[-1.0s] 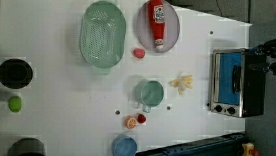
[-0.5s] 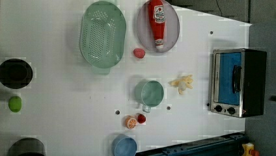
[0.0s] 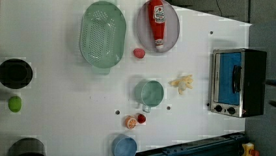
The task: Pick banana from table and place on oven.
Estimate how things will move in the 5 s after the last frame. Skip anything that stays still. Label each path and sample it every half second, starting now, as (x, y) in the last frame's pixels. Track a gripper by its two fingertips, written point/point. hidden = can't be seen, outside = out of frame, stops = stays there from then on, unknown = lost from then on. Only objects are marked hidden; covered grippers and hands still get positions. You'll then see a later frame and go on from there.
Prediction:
peeled toy banana: (182, 84) (182, 84) (182, 84) (182, 84) (183, 85) (192, 77) (229, 72) (262, 68) (266, 79) (269, 89) (267, 86)
black robot gripper: (263, 82)/(269, 103) (236, 80)/(243, 98) (209, 78)/(216, 94) (182, 77)/(190, 90) (176, 87)/(183, 93) (185, 78)/(192, 84) (222, 72)/(229, 80) (255, 68)/(262, 77) (260, 79)/(267, 87) (264, 89)/(271, 96) (261, 84)/(267, 92)

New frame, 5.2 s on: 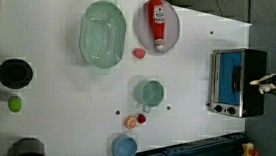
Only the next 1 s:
peeled toy banana: (265, 84) (257, 82) (257, 82)
black robot gripper: (259, 82)/(265, 90) (255, 78)/(263, 93) (248, 70)/(259, 83)

